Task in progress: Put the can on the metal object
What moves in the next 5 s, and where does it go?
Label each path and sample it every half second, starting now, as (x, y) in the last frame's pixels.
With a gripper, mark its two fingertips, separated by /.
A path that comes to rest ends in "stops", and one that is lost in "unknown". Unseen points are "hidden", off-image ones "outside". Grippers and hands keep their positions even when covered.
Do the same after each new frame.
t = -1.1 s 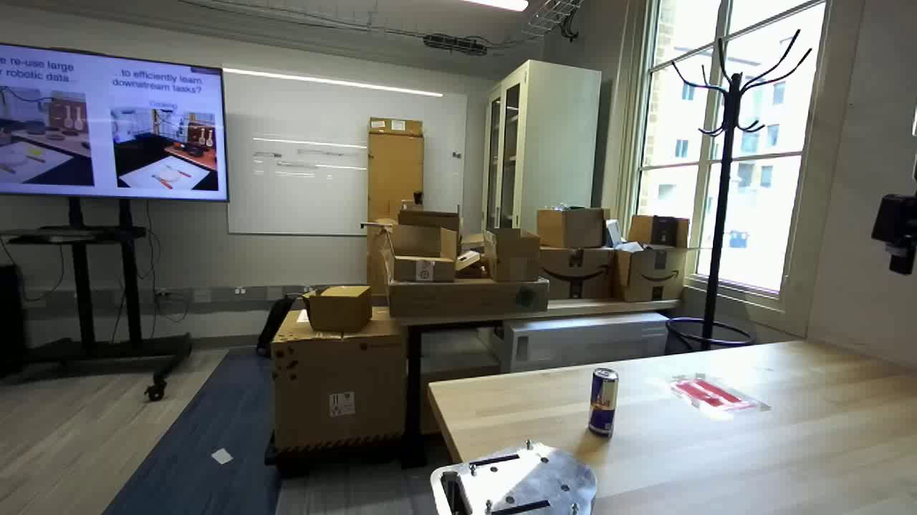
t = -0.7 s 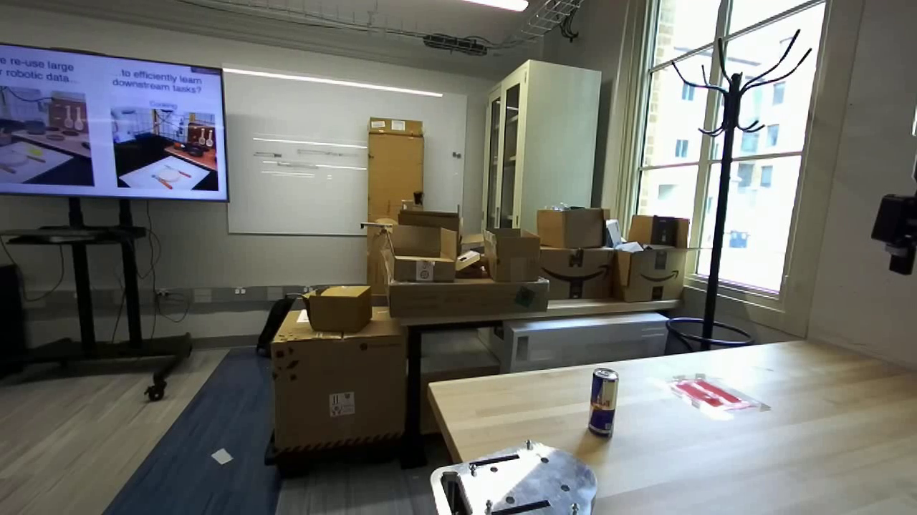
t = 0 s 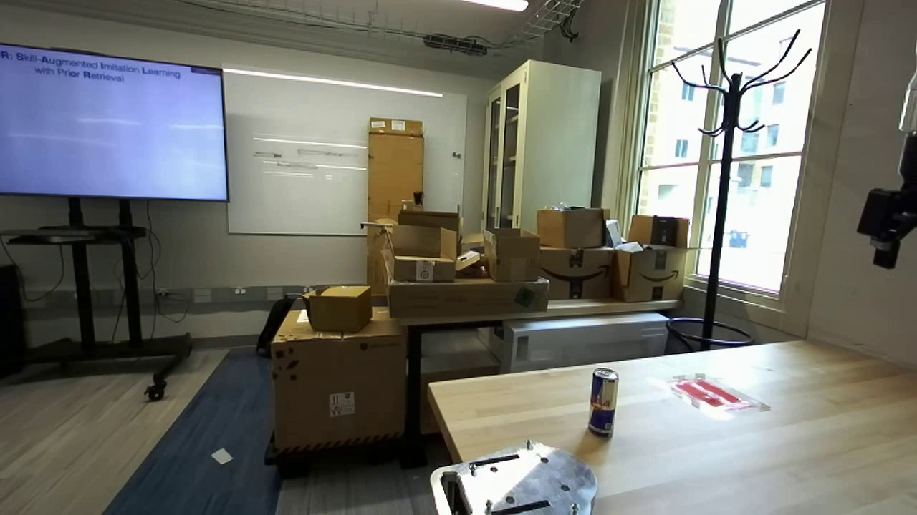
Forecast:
gripper: outside/(887, 266) (856, 244)/(804, 254) (768, 274)/(728, 287) (705, 293)/(672, 307) (663, 306)/(632, 318) (641, 324)/(610, 335) (633, 343)/(603, 354) (632, 363)/(601, 372) (631, 366)/(601, 374) (627, 371)/(597, 379) (624, 376)/(594, 384)

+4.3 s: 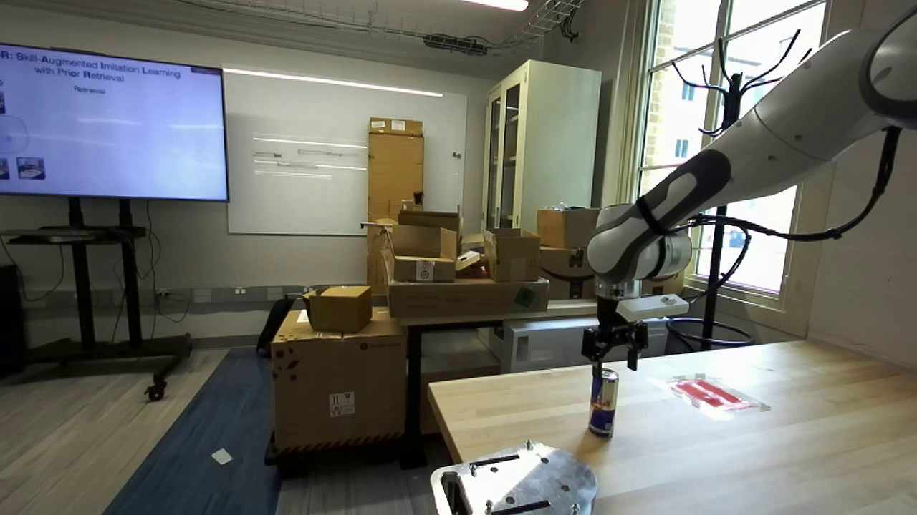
blue and silver can: (603, 402) (603, 402) (603, 402) (603, 402) (603, 397) (602, 383) (582, 387) (560, 408) (544, 436) (540, 446) (537, 445)
gripper: (630, 369)/(599, 378) (624, 371)/(594, 380) (624, 383)/(594, 393) (618, 393)/(596, 400) (615, 392)/(597, 397) (617, 367)/(599, 373) (600, 362)/(583, 372) (565, 391)/(550, 406) (552, 419)/(538, 437) (547, 427)/(532, 445) (553, 413)/(530, 439)

